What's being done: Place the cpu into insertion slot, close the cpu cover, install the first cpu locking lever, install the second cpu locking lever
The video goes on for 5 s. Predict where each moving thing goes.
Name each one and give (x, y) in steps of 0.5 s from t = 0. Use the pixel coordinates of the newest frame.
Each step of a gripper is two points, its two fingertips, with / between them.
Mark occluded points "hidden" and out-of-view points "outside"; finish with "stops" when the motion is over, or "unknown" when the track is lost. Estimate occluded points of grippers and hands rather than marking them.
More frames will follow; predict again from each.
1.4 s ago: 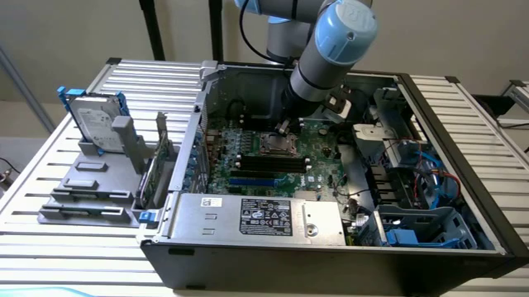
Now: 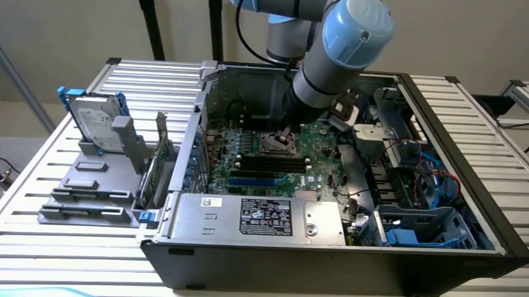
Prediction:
gripper: (281, 136)/(281, 136) (279, 137)/(280, 136) (277, 137)/(277, 137) (273, 138)/(273, 138) (268, 140)/(268, 140) (262, 141)/(262, 141) (262, 141)/(262, 141) (262, 141)/(262, 141) (262, 143)/(262, 142) (261, 145)/(261, 144) (259, 146)/(259, 146)

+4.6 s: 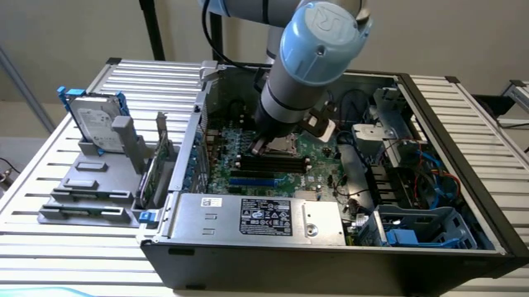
gripper: (260, 145)/(260, 145) (259, 146)/(259, 146) (258, 147)/(258, 146) (258, 147)/(258, 147) (258, 148)/(258, 148) (259, 142)/(259, 142) (259, 135)/(260, 135) (262, 134)/(262, 134) (263, 138)/(263, 137) (262, 141)/(262, 141) (261, 144)/(261, 144)

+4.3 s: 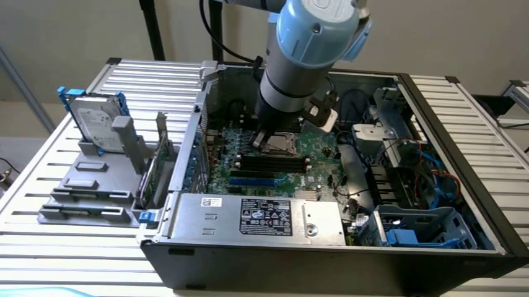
gripper: (263, 140)/(263, 139) (262, 143)/(262, 143) (259, 146)/(259, 146) (257, 149)/(258, 149) (256, 151)/(256, 150) stops

